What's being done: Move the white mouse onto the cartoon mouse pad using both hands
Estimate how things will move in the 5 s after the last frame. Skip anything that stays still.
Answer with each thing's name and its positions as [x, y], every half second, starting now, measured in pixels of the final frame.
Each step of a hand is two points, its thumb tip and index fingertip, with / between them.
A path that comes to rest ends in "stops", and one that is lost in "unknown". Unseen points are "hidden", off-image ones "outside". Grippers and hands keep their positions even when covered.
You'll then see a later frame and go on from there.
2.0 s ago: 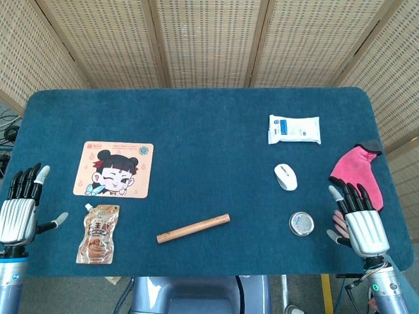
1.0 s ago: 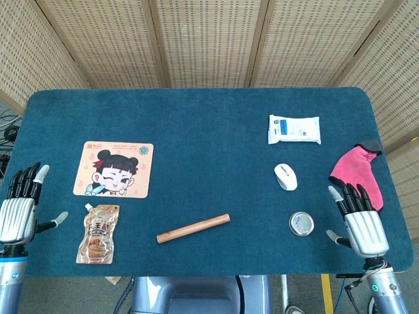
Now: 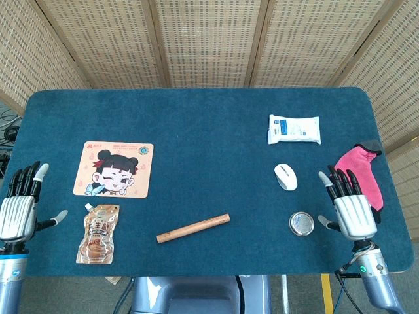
white mouse: [285, 177] [285, 177] [285, 177] [285, 177] [285, 177] [282, 176] [278, 176] [273, 176] [268, 177] stops
left robot hand: [66, 211]/[47, 164] [66, 211]/[48, 163] [67, 210]/[49, 163] [68, 209]/[50, 162] [70, 210]/[54, 163] [74, 211]/[60, 165] [77, 212]/[64, 166] [77, 213]/[64, 167] stops
right robot hand: [319, 217]/[319, 173] [305, 195]/[303, 152] [302, 185]/[301, 143] [300, 181]/[299, 141] [301, 178]/[300, 140] [296, 178]/[293, 140] [290, 179]/[286, 141] [281, 182]/[278, 143] [274, 184]/[269, 146] [267, 186]/[261, 148] [262, 186]/[255, 149]

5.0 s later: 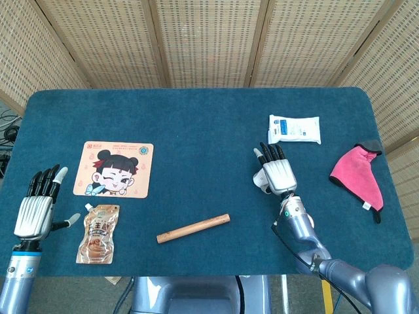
left robot hand: [79, 215]/[67, 167] [81, 216]/[70, 169] [83, 217]/[71, 169] [83, 217]/[72, 170] [83, 218]/[73, 172] stops
right robot hand: [262, 186]/[255, 149] [260, 184]/[253, 145] [258, 181]/[251, 143] [259, 182]/[251, 146] [266, 186]/[257, 154] [267, 183]/[259, 156] [268, 183]/[260, 158] [268, 183]/[260, 160] [268, 182]/[260, 162] [267, 182]/[259, 163] [261, 184]/[252, 165]

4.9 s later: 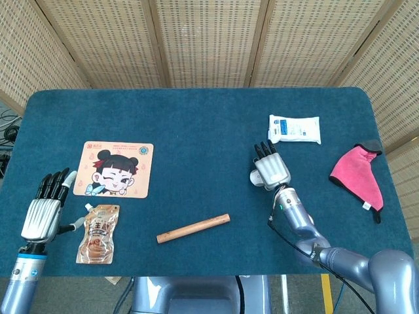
white mouse: [263, 175] [242, 179] [218, 179] [194, 181] [185, 185] stops
left robot hand: [84, 218]/[76, 171] [83, 221]/[74, 173] [81, 222]/[71, 173] [78, 221]/[67, 172] [78, 220]/[67, 172] [79, 221]/[68, 172] [80, 222]/[71, 174] [84, 224]/[78, 177] [89, 224]/[85, 177] [100, 199]/[109, 160] [116, 183]/[141, 152]
right robot hand: [265, 183]/[256, 164] [246, 187]/[235, 169] [222, 187]/[209, 171] [198, 189]/[185, 173] [189, 193]/[172, 173] [192, 192]/[172, 160] [217, 185]/[207, 149] [282, 202]/[282, 160] [329, 218]/[339, 174] [342, 218]/[358, 175] [349, 215]/[370, 171]

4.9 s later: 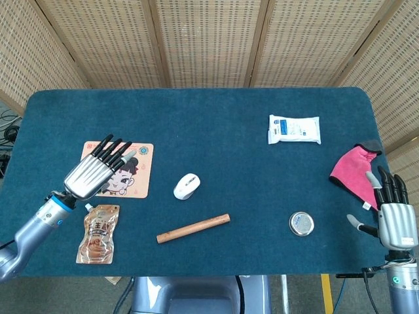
white mouse: [187, 186] [187, 186] [187, 186] [187, 186] [187, 186] [187, 186] [187, 186] hidden hidden hidden [196, 184]
left robot hand: [111, 184]/[136, 151] [133, 179]/[162, 157] [152, 180]/[184, 165] [164, 186]/[192, 175] [173, 191]/[200, 182] [176, 191]/[205, 183] [179, 192]/[208, 186] [182, 193]/[211, 189] [185, 194]/[215, 188] [188, 193]/[217, 188] [194, 194]/[224, 190]
right robot hand: [348, 215]/[367, 172] [356, 212]/[380, 169] [359, 210]/[384, 167] stops

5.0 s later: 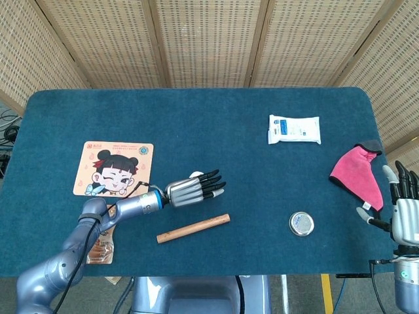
left robot hand: [194, 194]/[224, 190] [198, 194]/[229, 189] [198, 192]/[230, 182] [189, 186]/[220, 167] [188, 187]/[215, 169] [191, 188]/[215, 172] [193, 190]/[215, 175] [194, 190]/[214, 175] [195, 190]/[211, 177] [194, 190]/[209, 177] [191, 187]/[207, 175]

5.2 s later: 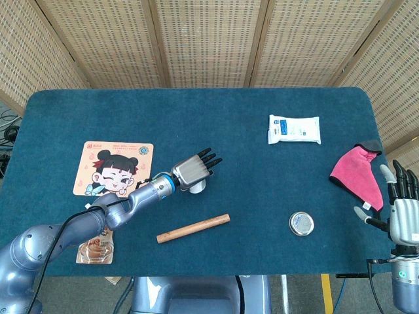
white mouse: [197, 180] [187, 174] [154, 167] [136, 164] hidden hidden hidden [109, 167] hidden [109, 167] [109, 167]
left robot hand: [190, 186]/[206, 173] [179, 180]/[197, 169] [147, 175]/[166, 164] [123, 174]/[141, 164] [112, 177]/[128, 169] [110, 181]/[126, 173] [111, 181]/[126, 173] [109, 178]/[124, 170] [106, 177]/[127, 166] [104, 166]/[126, 146] [102, 172]/[124, 141]
right robot hand: [355, 207]/[381, 165] [357, 207]/[384, 165] [354, 208]/[380, 166] [352, 209]/[377, 167] [352, 209]/[376, 167] [353, 209]/[378, 167] [353, 209]/[378, 167] [353, 209]/[378, 167] [353, 209]/[378, 167] [352, 209]/[377, 167] [349, 213]/[370, 170]

